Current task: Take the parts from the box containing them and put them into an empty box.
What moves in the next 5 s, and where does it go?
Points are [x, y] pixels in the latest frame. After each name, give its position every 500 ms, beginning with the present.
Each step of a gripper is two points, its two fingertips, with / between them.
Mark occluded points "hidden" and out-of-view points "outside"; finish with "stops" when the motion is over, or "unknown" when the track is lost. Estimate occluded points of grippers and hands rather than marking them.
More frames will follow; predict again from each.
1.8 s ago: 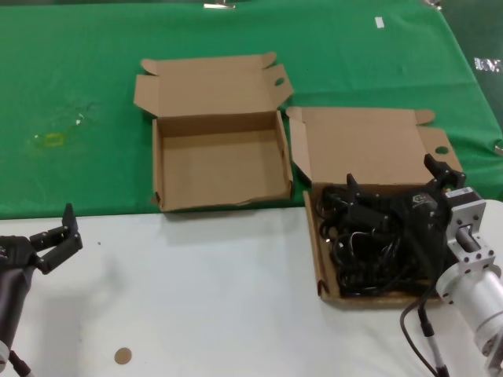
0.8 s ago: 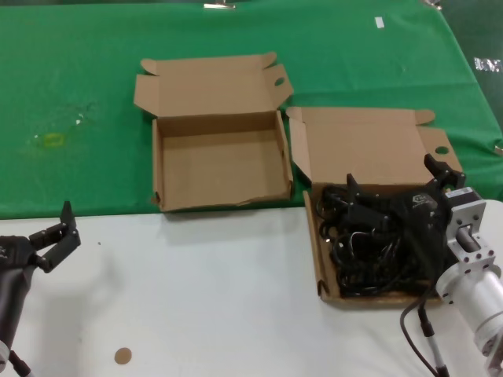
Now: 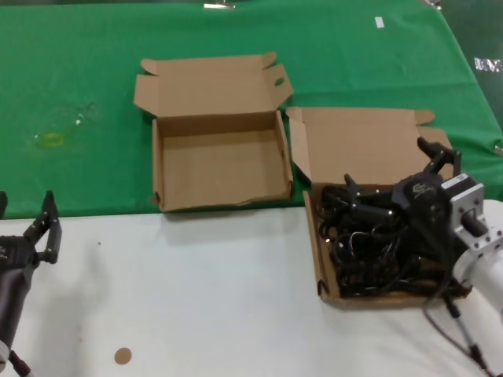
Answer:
black bundled power cord: [380, 244] [380, 244] [380, 244] [380, 244] [380, 244] [380, 244] [380, 242] [378, 235] [377, 230] [380, 224] [374, 200]
robot's left gripper: [5, 200]/[53, 197] [19, 196]/[40, 195] [27, 195]/[34, 195] stops
robot's right gripper: [351, 179]/[420, 143] [373, 182]/[426, 122] [396, 204]/[424, 128] [422, 249]/[420, 168] [426, 261]/[412, 185] [412, 259]/[395, 187] [402, 252]/[385, 189] [397, 243]/[387, 207] [398, 235]/[393, 218] [402, 230]/[398, 218] [396, 200]/[393, 187]

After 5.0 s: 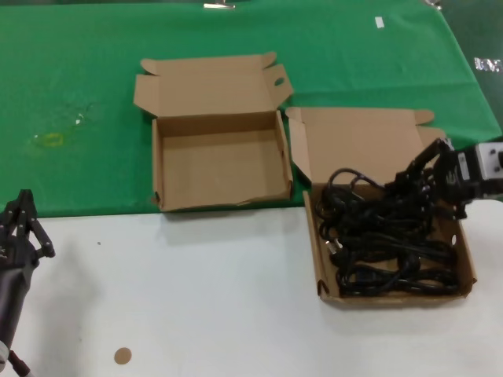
black bundled power cord: [374, 200] [348, 176] [318, 155] [271, 149] [235, 147] [218, 146] [211, 147] [203, 147] [203, 148] [205, 150] [210, 159]
robot's right gripper: [396, 200]/[393, 187] [372, 175]/[369, 162] [335, 159]/[333, 147] [289, 151]/[286, 138] [252, 150]/[249, 138] [230, 147]/[227, 135] [219, 149]/[215, 137] [217, 149]/[213, 137] [214, 148]/[210, 137] [218, 149]/[215, 138] [219, 148]/[215, 133]

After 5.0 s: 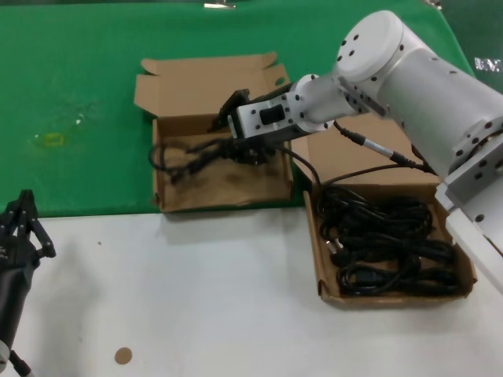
robot's left gripper: [27, 195]/[34, 195] [27, 195]/[34, 195] [27, 195]/[34, 195] [25, 195]/[35, 195] [15, 197]/[44, 195] outside/[60, 199] outside/[68, 203] outside/[71, 205] stops
robot's right gripper: [219, 148]/[215, 133] [223, 151]/[214, 120] [229, 148]/[213, 92] [222, 159]/[208, 90] [201, 175]/[210, 103] [209, 177]/[242, 113] [247, 176]/[300, 127] [307, 178]/[374, 147] [350, 180]/[424, 160] stops

